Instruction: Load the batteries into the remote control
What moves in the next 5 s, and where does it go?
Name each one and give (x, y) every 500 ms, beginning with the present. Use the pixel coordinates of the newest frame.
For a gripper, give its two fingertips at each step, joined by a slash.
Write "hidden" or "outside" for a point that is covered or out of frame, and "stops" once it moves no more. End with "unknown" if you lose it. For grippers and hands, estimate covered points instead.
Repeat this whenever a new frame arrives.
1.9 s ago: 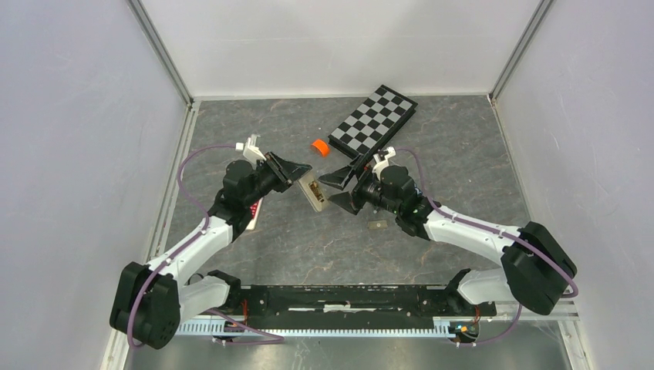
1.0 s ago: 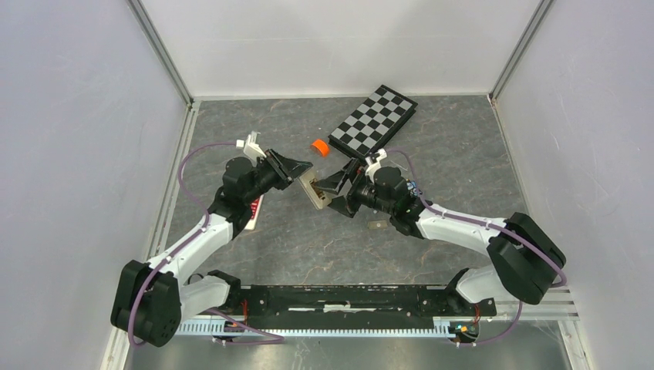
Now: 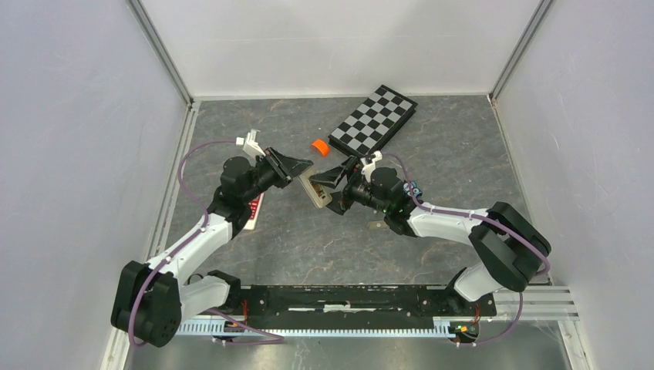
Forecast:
robot's right gripper: (311, 178)/(316, 196) (311, 177)/(315, 194) (311, 179)/(313, 192) (312, 180)/(313, 192) (315, 186)/(315, 193) (323, 179)/(321, 187) (364, 156)/(386, 155) (348, 196)/(363, 180) (320, 190)/(332, 174) (347, 185)/(364, 177) (375, 203)/(387, 203)

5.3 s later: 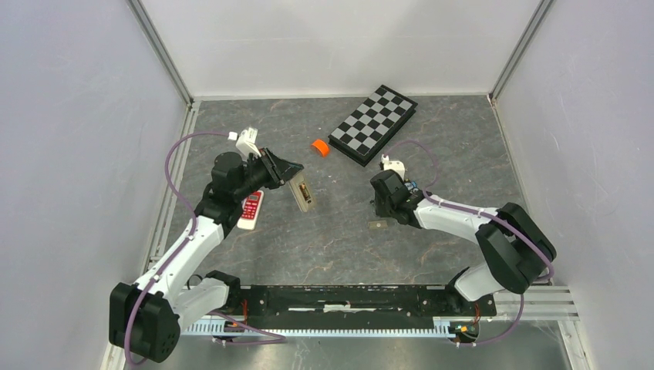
beige remote control: (302, 192) (302, 193) (304, 193) (305, 192) (306, 192) (304, 192) (303, 191) (302, 191) (303, 191) (316, 195) (322, 196)
small dark green battery: (375, 204) hidden hidden hidden (364, 206) (352, 206) (342, 208) (333, 211) (324, 213) (314, 214) (306, 216)
robot's left gripper: (298, 167)/(301, 166) (298, 167)/(301, 166) (297, 167)/(301, 165) (298, 166)/(301, 165) (301, 166)/(304, 165) (300, 166)/(303, 165) (298, 166)/(301, 165) (297, 165)/(301, 164) (298, 165)/(301, 164) (312, 165)/(314, 164) (313, 171)/(314, 170)
robot's right gripper: (379, 207)/(384, 206) (379, 211)/(379, 211) (373, 210)/(380, 209) (371, 206)/(374, 206) (366, 204)/(370, 203) (374, 199)/(379, 198) (379, 207)/(385, 205) (382, 207)/(382, 207) (357, 189)/(357, 189) (341, 197)/(341, 197) (324, 187)/(324, 187)

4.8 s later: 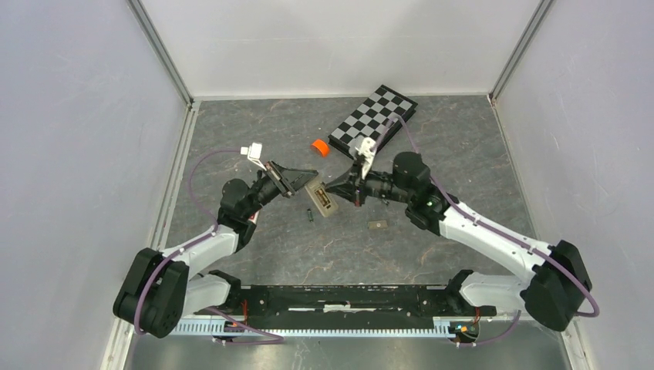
beige remote control: (322, 197) (322, 194) (322, 191) (321, 189) (320, 188) (319, 186) (316, 180) stops
small dark green battery: (310, 215) (302, 217) (295, 218) (288, 220) (282, 222) (274, 224) (267, 227) stops
robot's left gripper: (315, 171)/(316, 170) (313, 170)/(314, 169) (314, 169)/(314, 167) (313, 169)/(314, 168) (313, 168)/(313, 166) (311, 164)/(309, 161) (308, 160)/(305, 157) stops
robot's right gripper: (326, 187)/(326, 187) (329, 195)/(329, 195) (328, 198)/(328, 198) (324, 198)/(327, 196) (319, 193)/(332, 182) (330, 191)/(347, 183) (329, 185)/(340, 183) (324, 183)/(332, 182) (328, 183)/(338, 180) (321, 182)/(330, 180) (323, 184)/(329, 184)

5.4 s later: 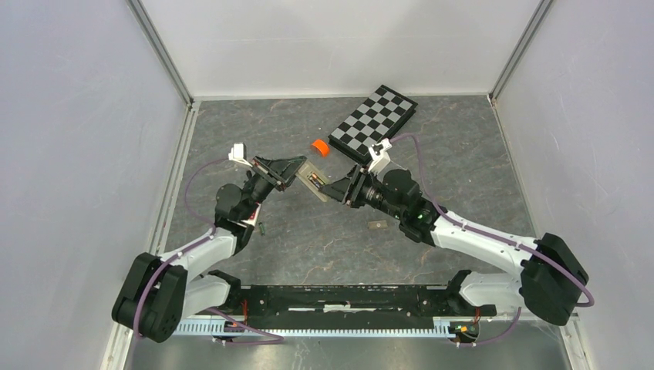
beige remote control: (315, 181) (317, 188) (320, 196) (330, 209) (337, 215) (337, 220) stops
beige battery cover: (377, 224) (377, 224) (377, 224) (377, 224) (377, 224) (377, 224) hidden hidden hidden (359, 186) (358, 164)
robot's left gripper: (307, 159)/(306, 157) (310, 164)/(311, 163) (311, 168)/(312, 168) (325, 190)/(327, 188) (333, 197)/(336, 194) (326, 206)/(334, 199) (315, 211)/(331, 195) (302, 216)/(321, 199) (298, 203)/(320, 192) (319, 180)/(335, 177) (334, 156)/(349, 170)
robot's right gripper: (322, 187)/(328, 188) (324, 191)/(337, 191) (345, 189)/(363, 182) (367, 208)/(373, 206) (369, 214)/(375, 213) (370, 218)/(376, 216) (368, 223)/(374, 221) (366, 223)/(369, 222) (364, 216)/(364, 216) (358, 179)/(358, 179) (358, 156)/(358, 156)

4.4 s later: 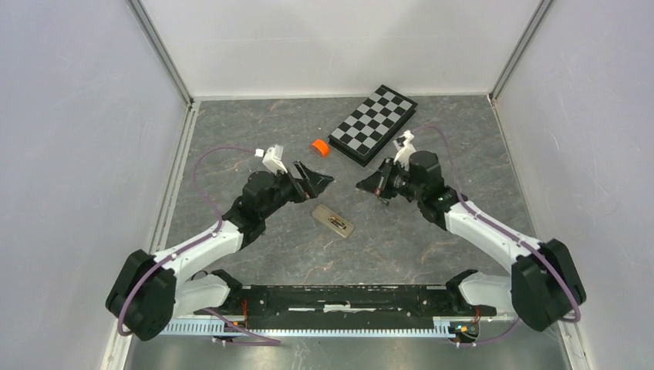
beige battery cover: (359, 188) (358, 166) (356, 163) (355, 167) (355, 170) (355, 172) (355, 172) (355, 174) (356, 175) hidden hidden
robot's left gripper: (315, 182)/(332, 177) (333, 158)/(347, 170) (349, 162)/(358, 186) (362, 169)/(363, 186) (362, 175)/(363, 183) (361, 172)/(362, 188) (362, 170)/(365, 184) (362, 174)/(363, 181) (357, 176)/(358, 183) (348, 168)/(349, 175) (347, 172)/(347, 179)
robot's right gripper: (358, 184)/(358, 184) (358, 156)/(358, 156) (357, 159)/(357, 159) (355, 161)/(355, 161) (355, 162)/(355, 162) (355, 165)/(355, 165) (356, 166)/(356, 166) (357, 165)/(357, 165) (360, 160)/(366, 166) (354, 163)/(363, 164) (347, 168)/(355, 170)

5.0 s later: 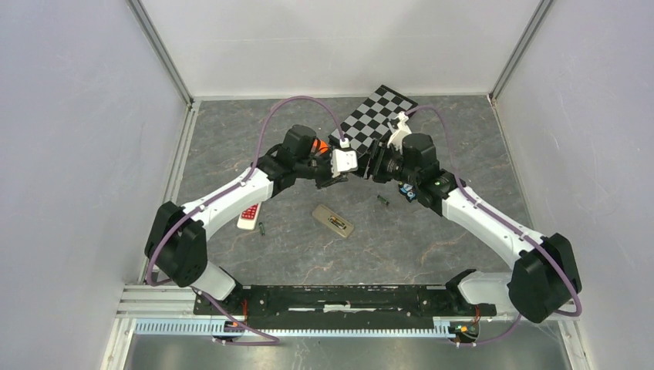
beige battery cover: hidden (364, 180) hidden hidden hidden hidden hidden hidden (339, 218) stops
robot's left gripper: (347, 172)/(348, 179) (344, 173)/(345, 180) (342, 166)/(344, 186) (324, 165)/(341, 186) (301, 181)/(322, 179) (303, 198)/(319, 194) (300, 211)/(313, 206) (299, 215)/(312, 210) (303, 223)/(314, 219) stops
robot's right gripper: (347, 168)/(356, 169) (345, 171)/(350, 172) (346, 172)/(346, 172) (351, 192)/(351, 192) (341, 230)/(341, 230) (349, 231)/(349, 231) (350, 228)/(350, 228) (344, 214)/(344, 214) stops

